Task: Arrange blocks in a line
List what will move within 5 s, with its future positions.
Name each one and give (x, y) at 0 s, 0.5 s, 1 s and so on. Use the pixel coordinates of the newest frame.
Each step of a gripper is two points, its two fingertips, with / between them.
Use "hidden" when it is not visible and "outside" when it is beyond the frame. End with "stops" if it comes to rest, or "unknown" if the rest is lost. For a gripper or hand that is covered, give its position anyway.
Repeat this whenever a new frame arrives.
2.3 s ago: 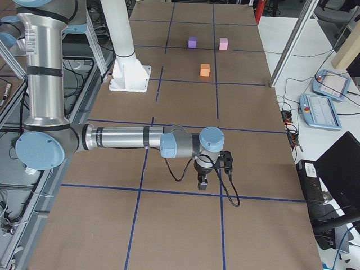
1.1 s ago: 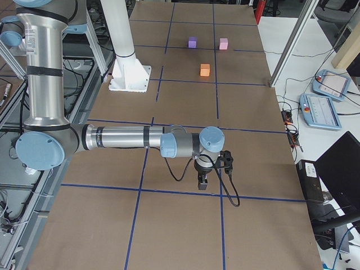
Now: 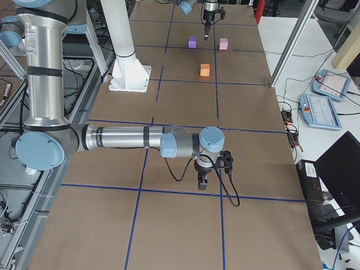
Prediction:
orange block: (205, 70) (205, 70) (205, 70) (205, 70) (205, 70) (205, 70) (206, 60) (207, 48) (208, 44) stops
robot's left gripper: (204, 37)/(203, 42) (204, 51)/(204, 58) (202, 60)/(203, 67) (202, 63)/(202, 71) (203, 65)/(204, 73) (202, 68)/(203, 73) (204, 62)/(205, 66) (204, 46)/(204, 50) (207, 39)/(206, 42) stops

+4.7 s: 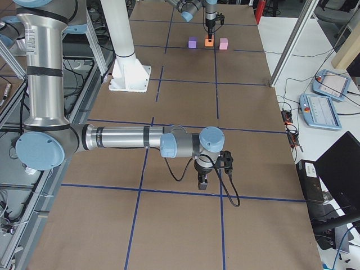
robot's left gripper: (206, 40)/(206, 43) (205, 40)/(205, 44) (205, 41)/(205, 44) (206, 38)/(206, 44) (207, 35)/(207, 42) (214, 18)/(213, 24) outside/(216, 5) outside/(205, 4) outside/(202, 4) outside/(201, 3) outside/(200, 2)

